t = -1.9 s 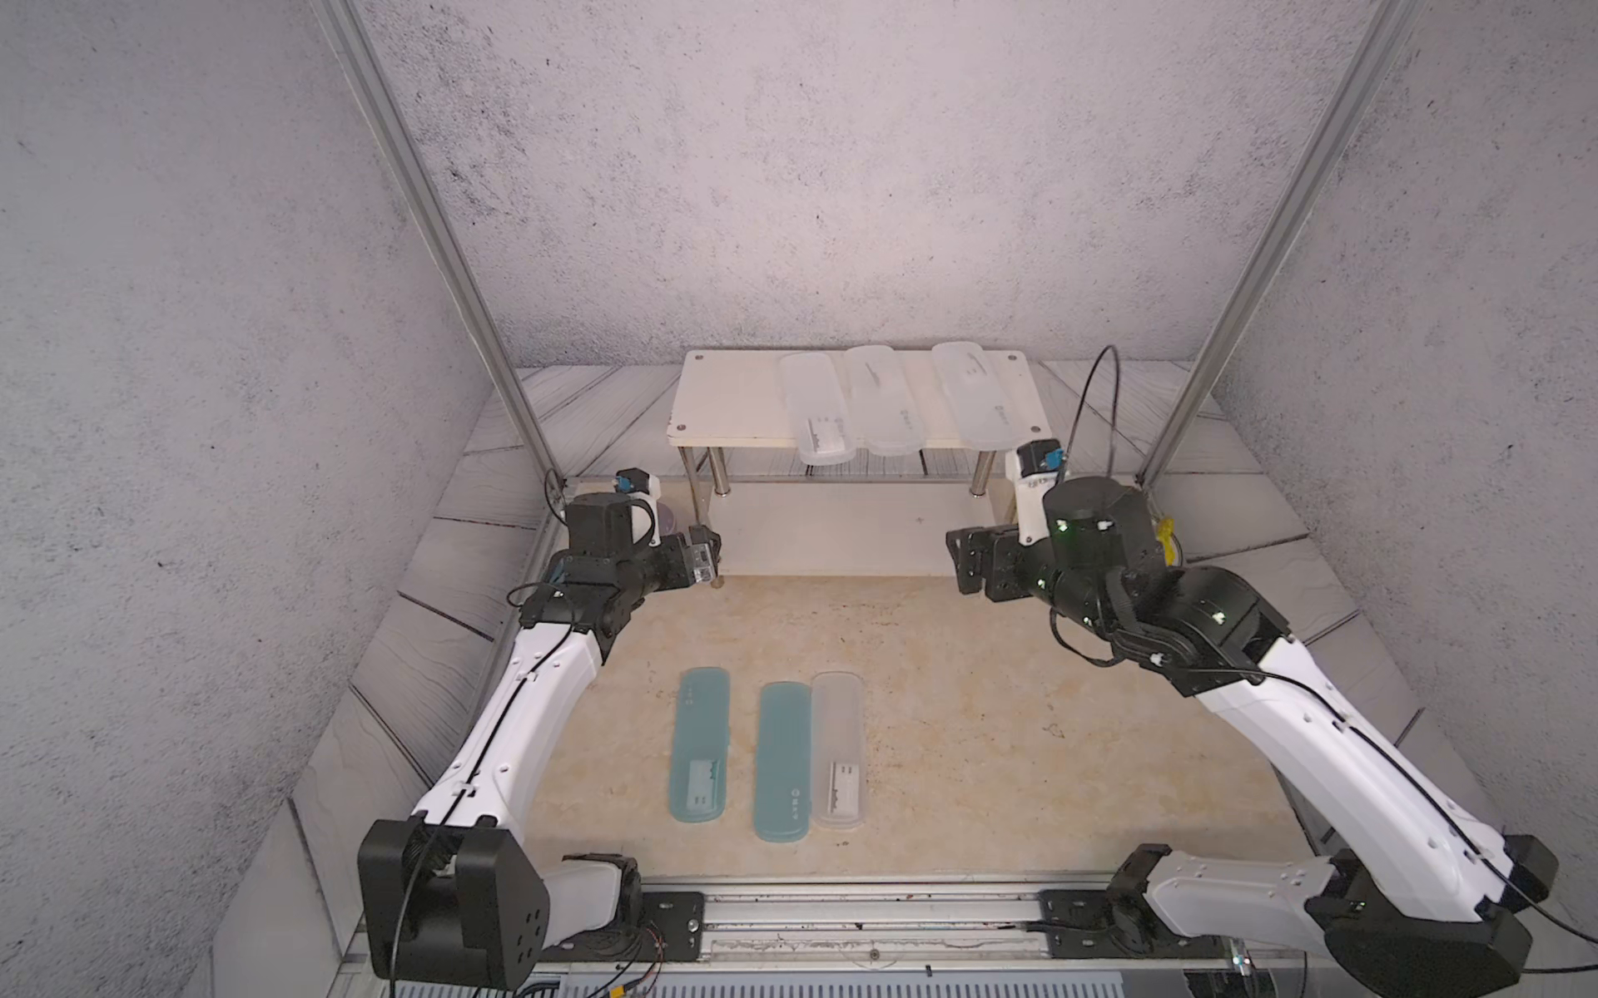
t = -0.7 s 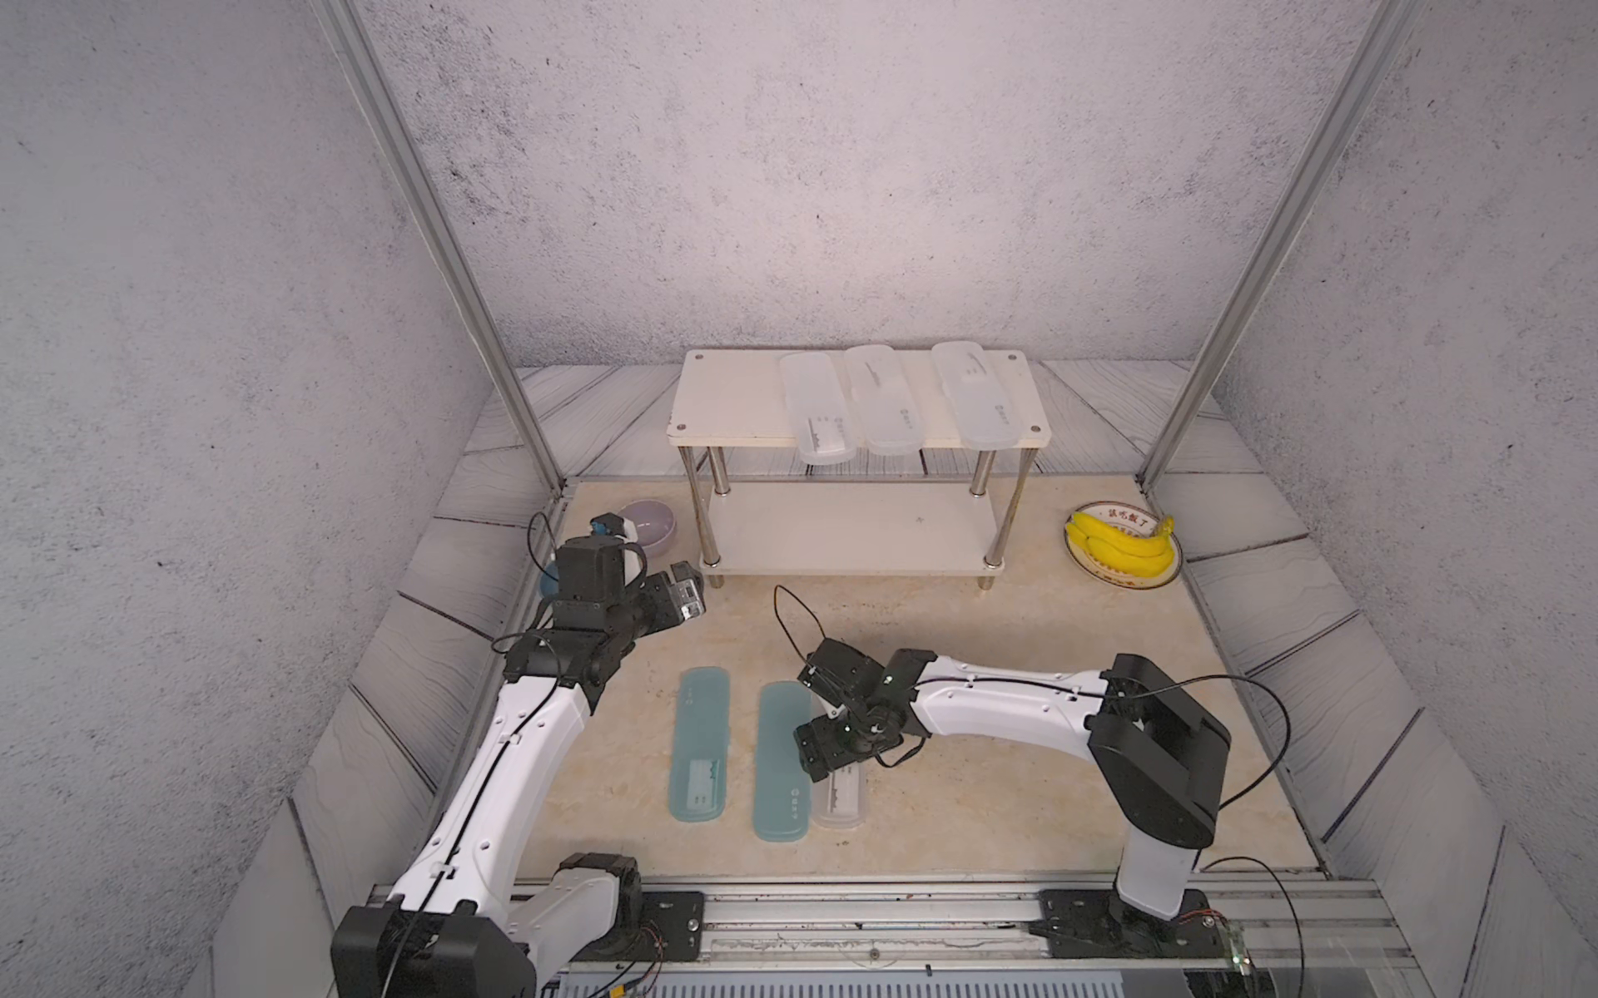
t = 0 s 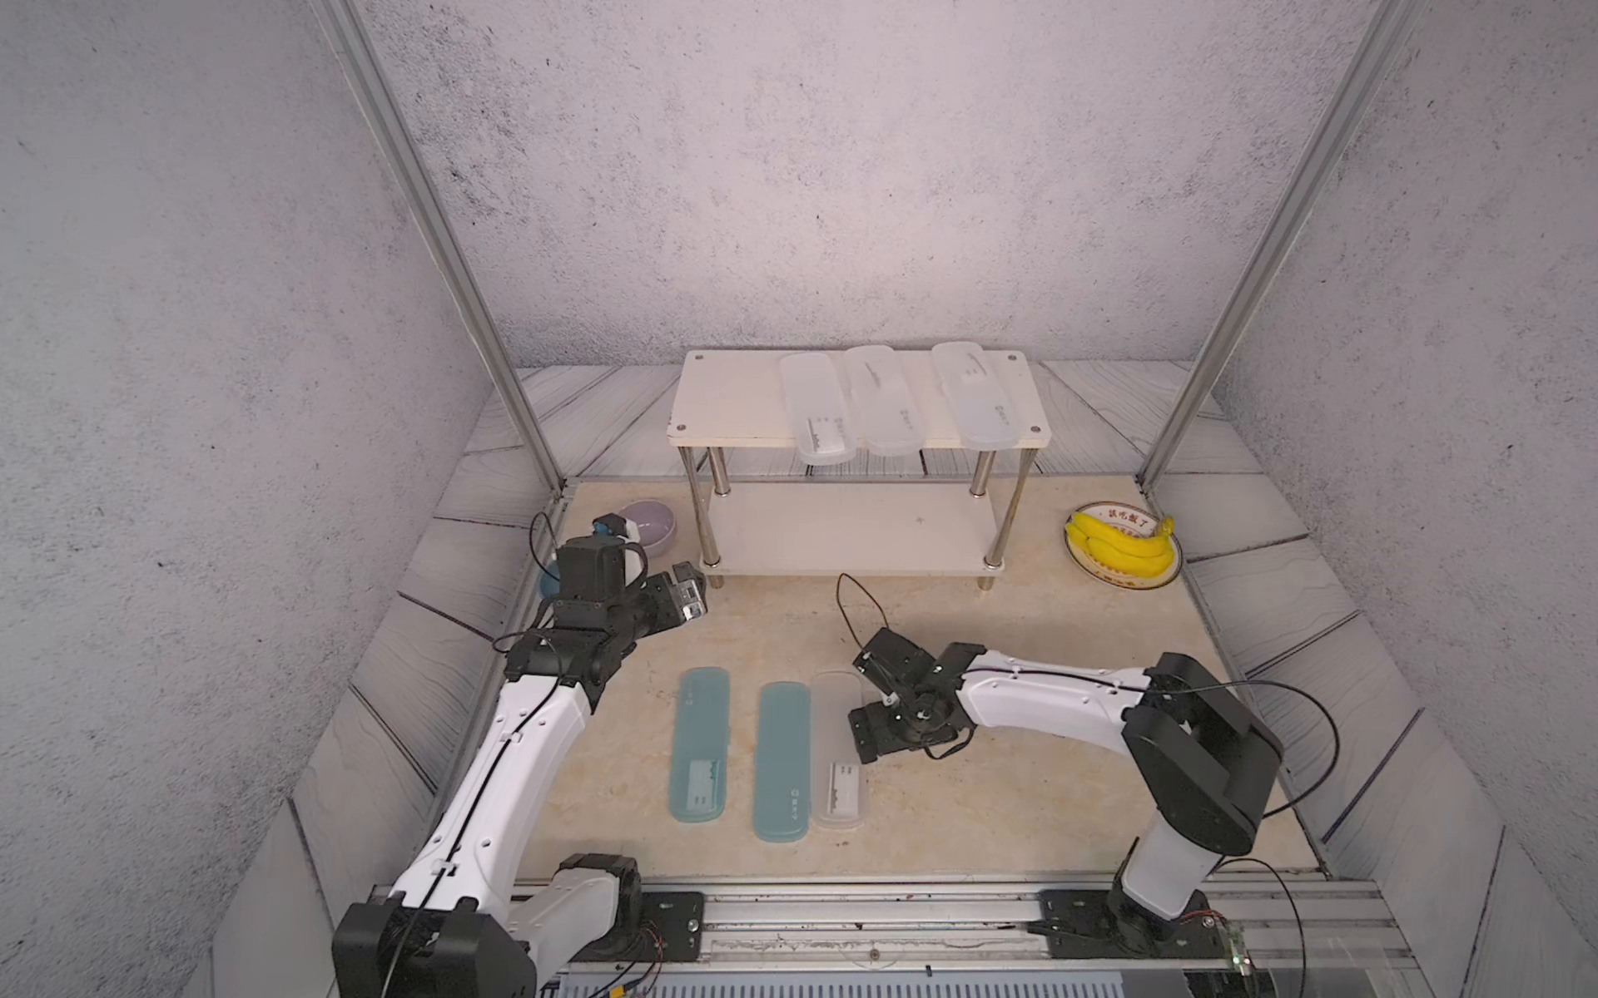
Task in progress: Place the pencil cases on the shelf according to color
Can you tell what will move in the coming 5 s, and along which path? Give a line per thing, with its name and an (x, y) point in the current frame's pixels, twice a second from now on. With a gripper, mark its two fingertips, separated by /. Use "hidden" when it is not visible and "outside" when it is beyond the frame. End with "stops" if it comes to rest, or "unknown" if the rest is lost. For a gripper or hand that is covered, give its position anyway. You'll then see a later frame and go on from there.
translucent white pencil case: (839, 746) (839, 746) (839, 746) (833, 746) (849, 743) (887, 739) (889, 739) (889, 739) (916, 731) (931, 729) (936, 720)
robot's right gripper: (861, 746)/(917, 732) (868, 743)/(924, 727) (828, 753)/(882, 732) (800, 766)/(853, 740) (808, 762)/(863, 735) (876, 747)/(937, 723) (880, 759)/(948, 756) (865, 769)/(932, 766) (903, 761)/(969, 754) (919, 778)/(985, 767) (918, 781)/(970, 769)

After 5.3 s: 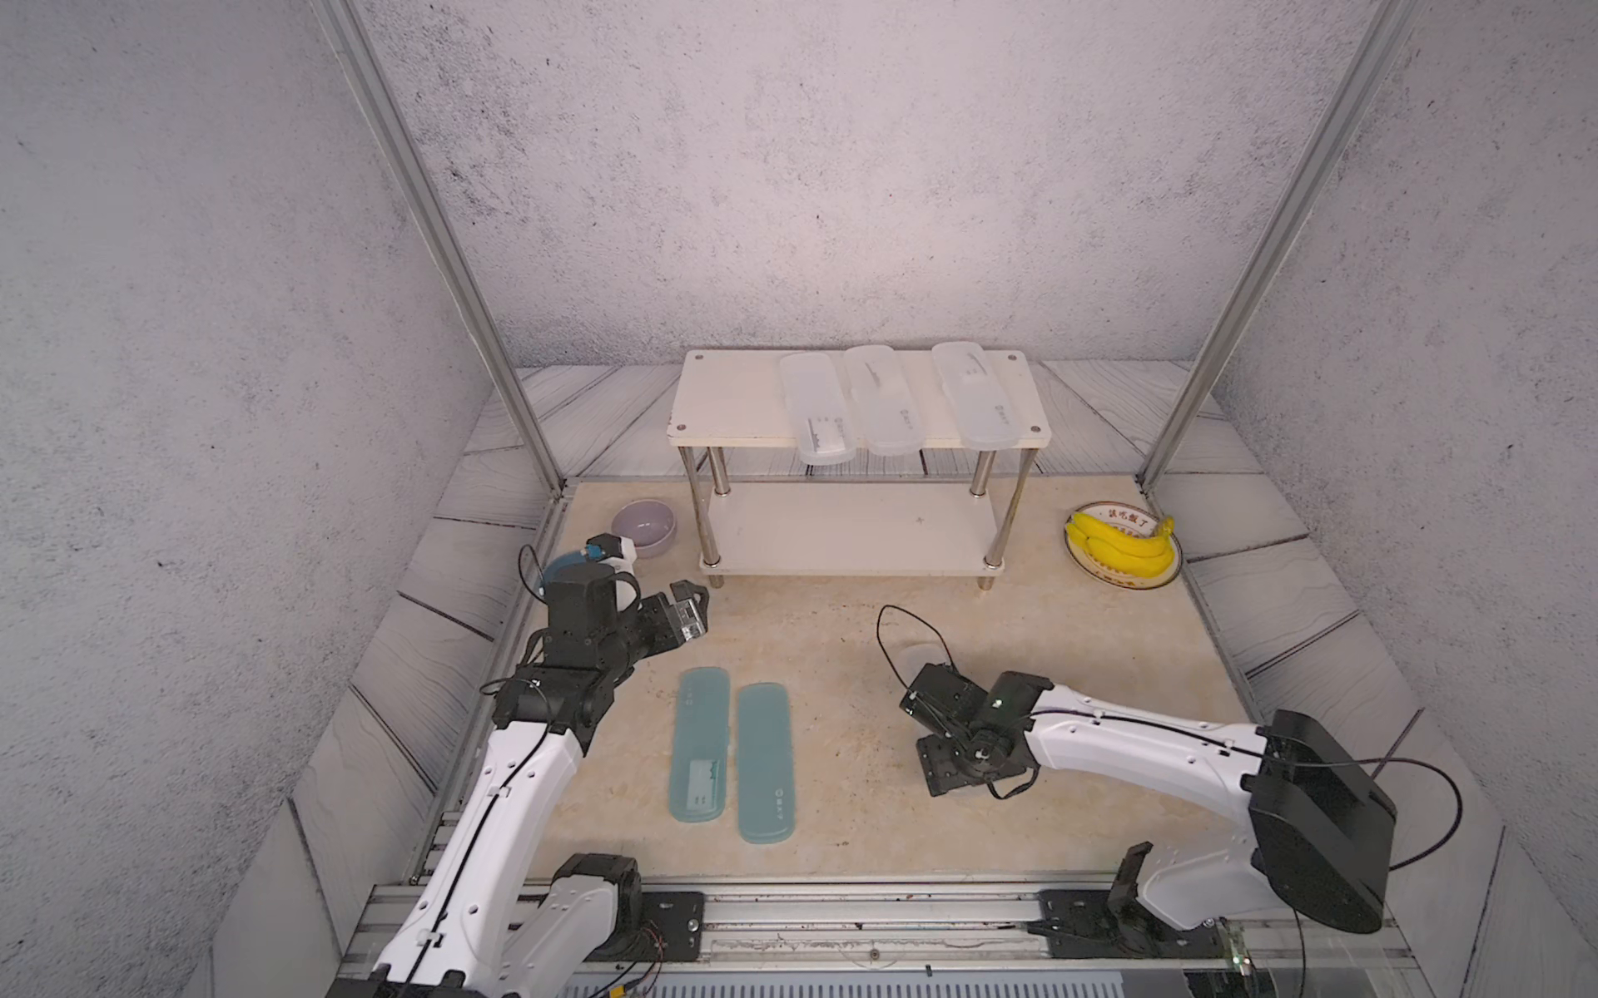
translucent white pencil case: (939, 714) (901, 591) (851, 466) (803, 363) (769, 334) (766, 356) (761, 383) (754, 409) stops
robot's left gripper: (647, 612)/(705, 592) (633, 539)/(696, 523) (638, 521)/(701, 506) (635, 524)/(697, 509) (635, 531)/(696, 516) (635, 530)/(694, 512) (632, 528)/(690, 510) (633, 529)/(691, 511) (668, 525)/(720, 516) (691, 500)/(740, 485) (708, 488)/(755, 472)
robot's right gripper: (935, 771)/(987, 759) (904, 661)/(960, 648) (855, 520)/(915, 508) (779, 421)/(835, 412) (728, 397)/(781, 394) (737, 398)/(791, 397) (735, 394)/(801, 392) (748, 365)/(817, 365) (878, 365)/(917, 362) (853, 494)/(865, 491) (826, 465)/(837, 463)

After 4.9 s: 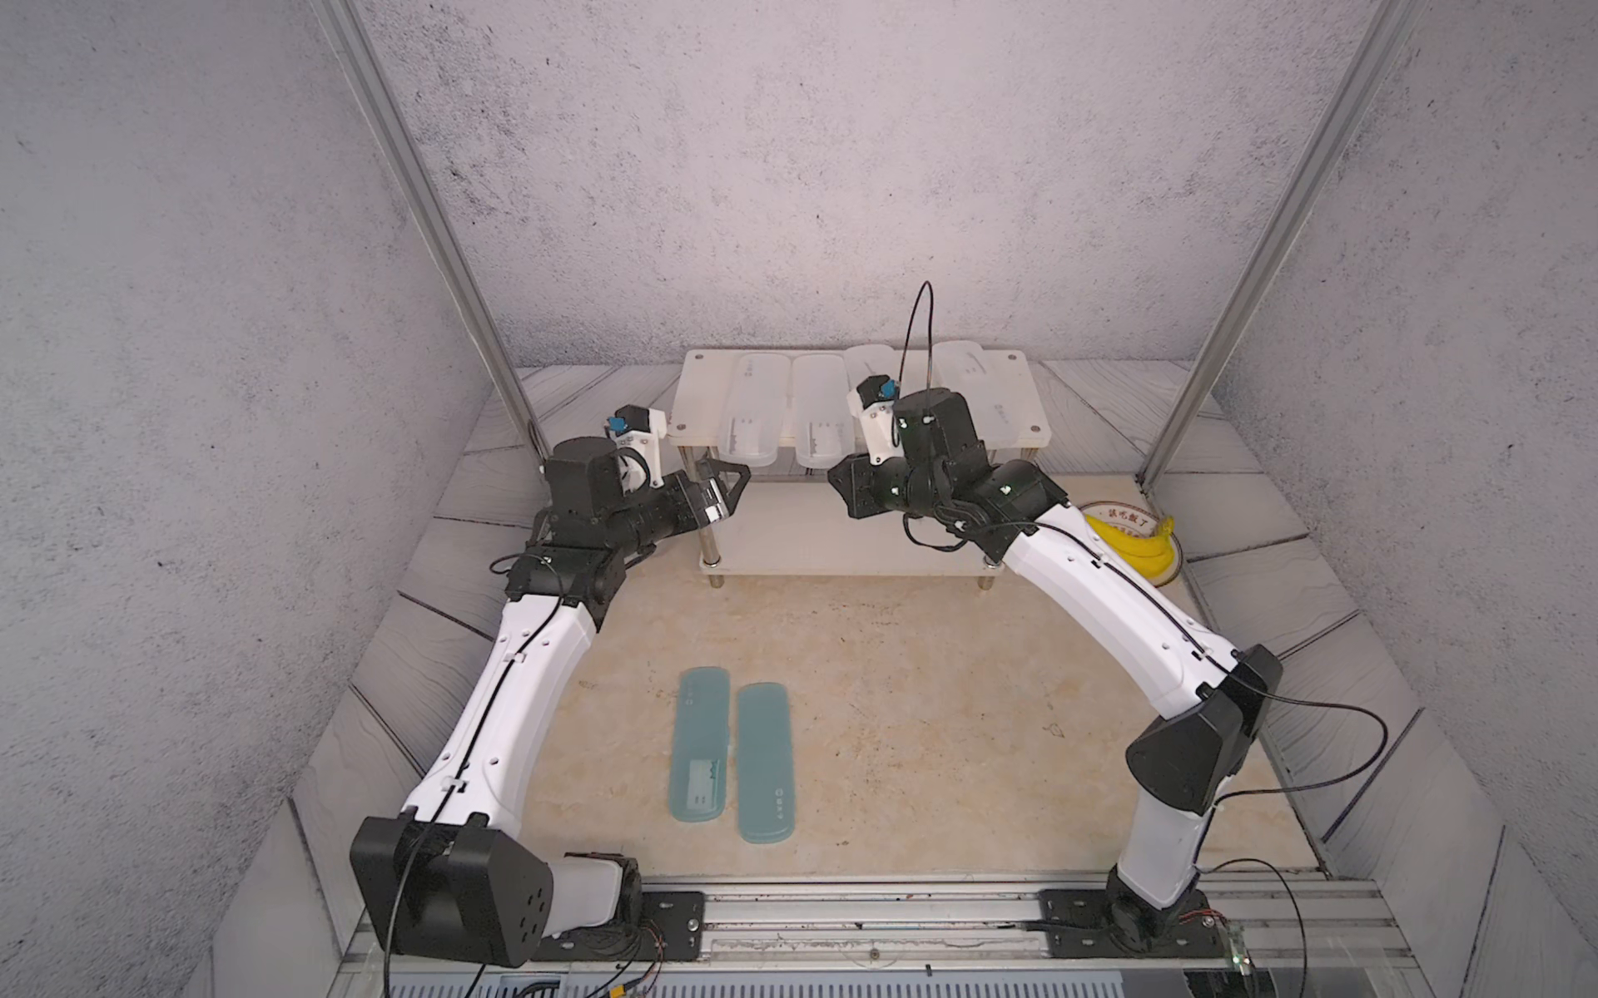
plain teal pencil case: (767, 761) (767, 761) (767, 761) (767, 761) (767, 761) (767, 761) (767, 761) (767, 761) (767, 761) (769, 761) (815, 756)
robot's left gripper: (700, 487)/(748, 471) (716, 480)/(763, 463) (725, 475)/(772, 456) (729, 465)/(775, 444) (733, 454)/(779, 433) (637, 492)/(705, 481) (642, 556)/(698, 535) (678, 529)/(727, 515) (651, 555)/(704, 536) (613, 593)/(675, 569) (608, 601)/(672, 577)
robot's right gripper: (828, 476)/(839, 474) (822, 457)/(832, 456) (825, 455)/(836, 453) (848, 456)/(863, 453) (911, 473)/(945, 463) (894, 632)/(944, 623) (800, 728)/(861, 712) (788, 750)/(848, 732) (740, 763)/(799, 736) (747, 764)/(805, 733) (834, 767)/(895, 737)

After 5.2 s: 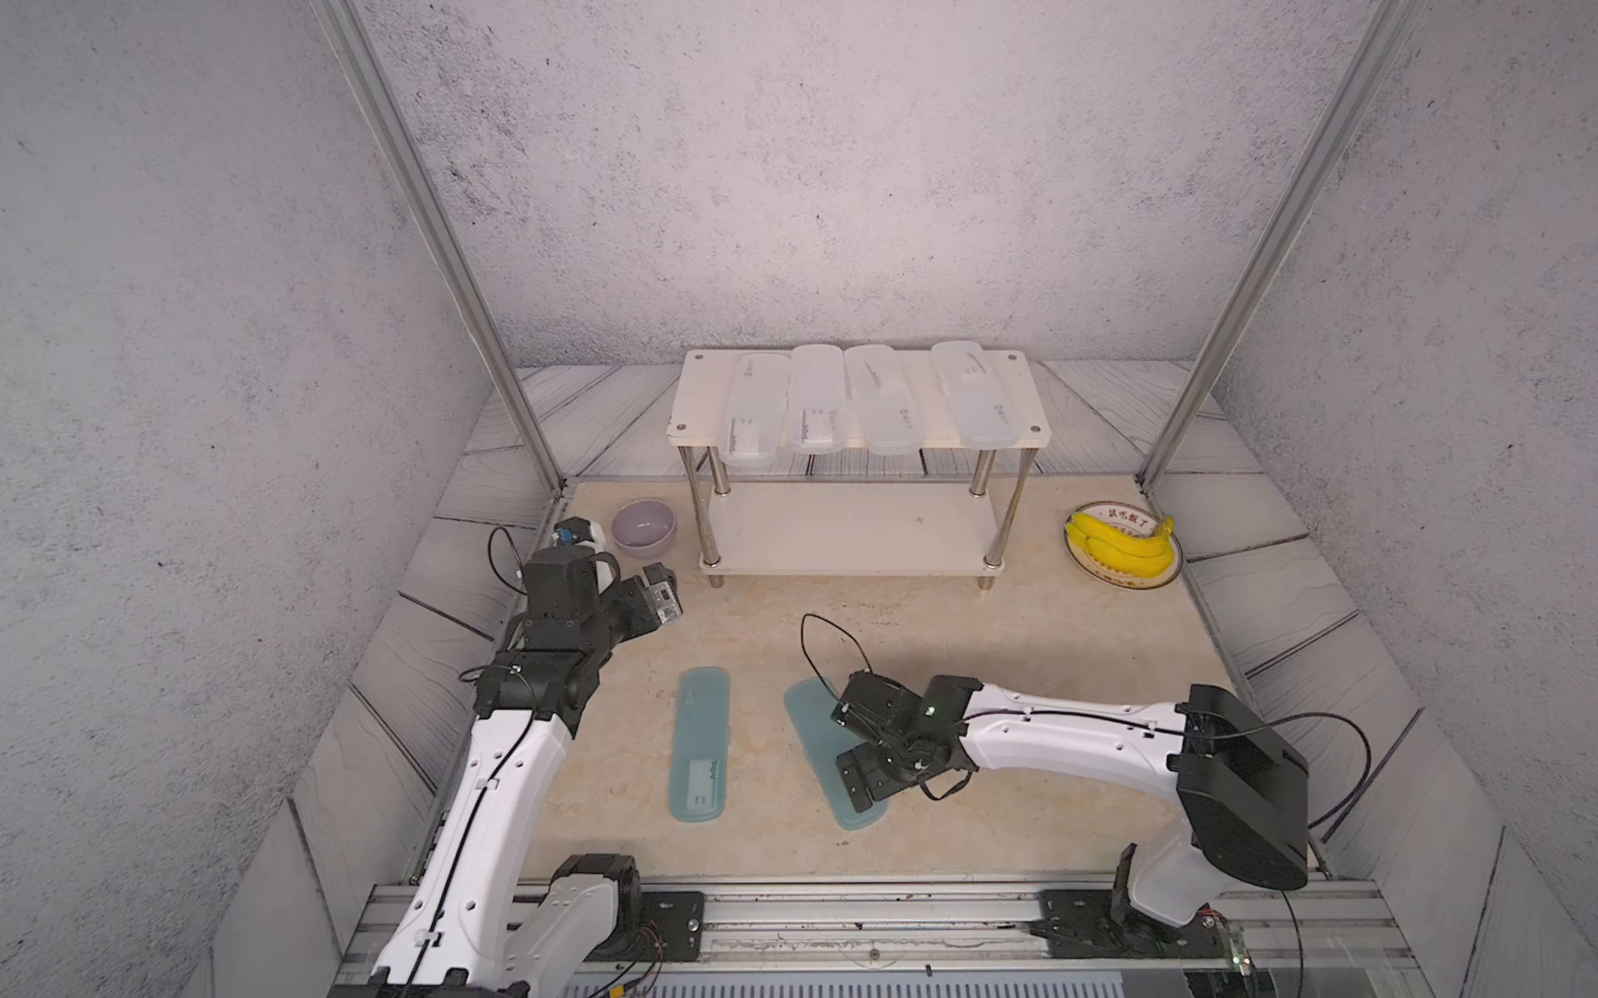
plain teal pencil case: (834, 753) (835, 755) (837, 755) (856, 736) (916, 661) (917, 586) (914, 560) (916, 559) (919, 561) (918, 559) (915, 548)
robot's left gripper: (608, 600)/(672, 577) (612, 603)/(675, 581) (610, 603)/(674, 580) (608, 602)/(672, 580) (610, 602)/(674, 580) (618, 600)/(679, 578) (625, 602)/(685, 580) (628, 600)/(688, 578) (624, 598)/(684, 577) (630, 612)/(689, 588) (637, 649)/(691, 618)
robot's right gripper: (851, 787)/(913, 759) (829, 812)/(887, 779) (834, 817)/(892, 783) (862, 805)/(908, 780) (909, 724)/(961, 711) (907, 634)/(952, 623) (905, 598)/(949, 590) (899, 599)/(956, 588) (920, 633)/(980, 621) (948, 662)/(963, 660) (920, 611)/(926, 611)

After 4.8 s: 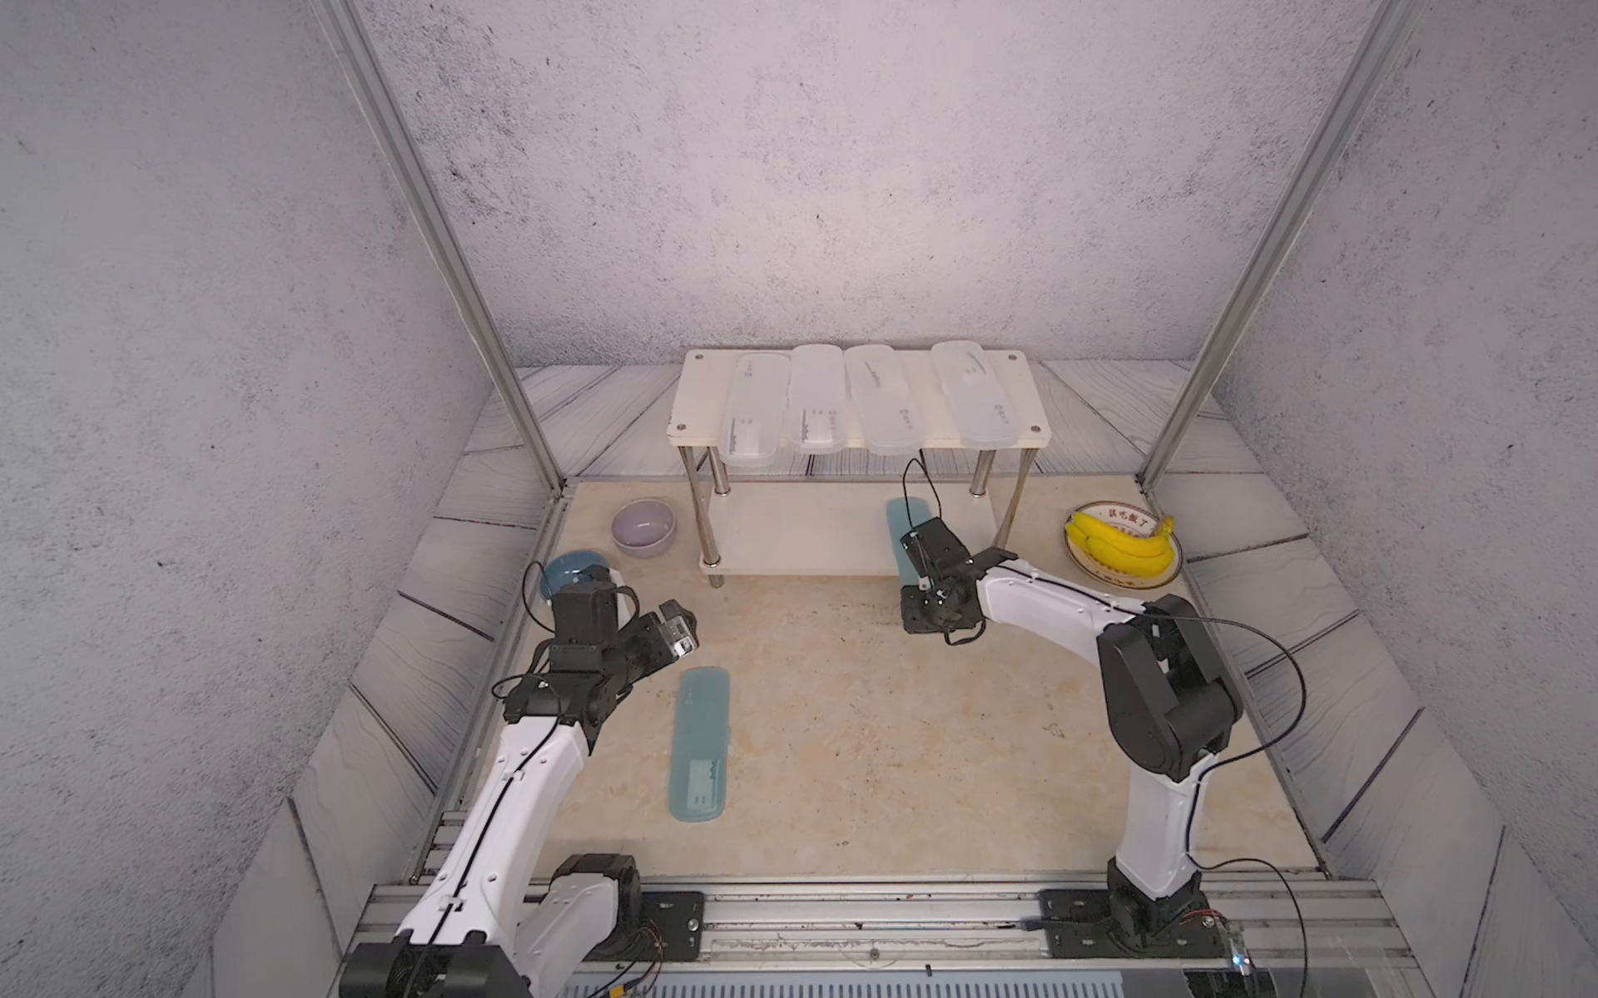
teal pencil case with label: (699, 744) (699, 744) (699, 743) (706, 740) (736, 724) (752, 716) (752, 716) (752, 716) (756, 718) (768, 709) (801, 682)
robot's left gripper: (638, 648)/(692, 618) (638, 655)/(693, 624) (666, 713)/(722, 683) (681, 755)/(740, 727) (734, 704)/(794, 686) (621, 635)/(687, 609) (544, 621)/(601, 578) (543, 614)/(596, 570) (550, 608)/(601, 565) stops
robot's right gripper: (921, 618)/(927, 618) (918, 597)/(925, 597) (908, 642)/(951, 640) (919, 686)/(965, 680) (920, 684)/(967, 677) (828, 720)/(876, 706) (743, 740)/(794, 726) (731, 757)/(789, 735) (736, 772)/(795, 748) (749, 770)/(797, 750) (794, 735)/(843, 715)

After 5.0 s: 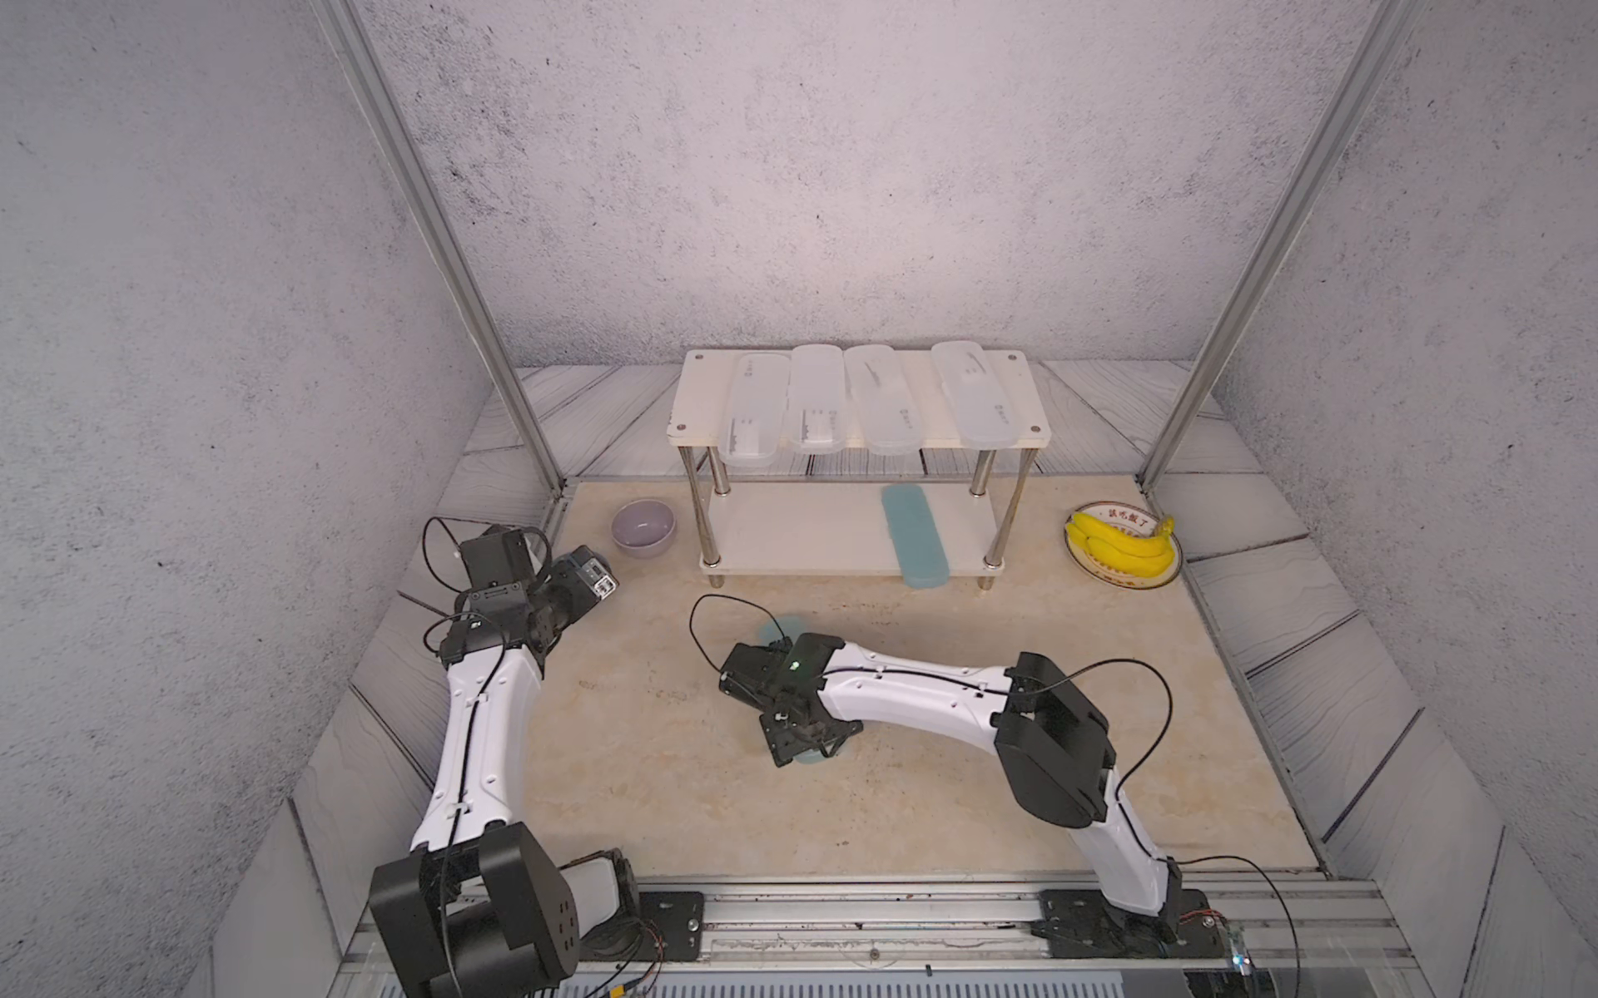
teal pencil case with label: (799, 689) (829, 582) (824, 554) (826, 556) (826, 556) (825, 551) (822, 533) stops
robot's left gripper: (555, 610)/(605, 567) (559, 610)/(609, 567) (571, 604)/(618, 561) (574, 600)/(620, 558) (581, 598)/(628, 558) (587, 597)/(634, 558) (586, 597)/(634, 559) (599, 600)/(654, 568) (597, 635)/(657, 607) (581, 624)/(644, 606) (583, 633)/(646, 618)
robot's right gripper: (790, 742)/(839, 722) (816, 628)/(862, 619) (804, 594)/(856, 584) (818, 611)/(875, 602) (850, 642)/(889, 637) (822, 624)/(833, 624) (813, 597)/(824, 597) (808, 630)/(851, 629) (897, 648)/(962, 638) (1052, 593)/(1125, 597) (1058, 604)/(1125, 612)

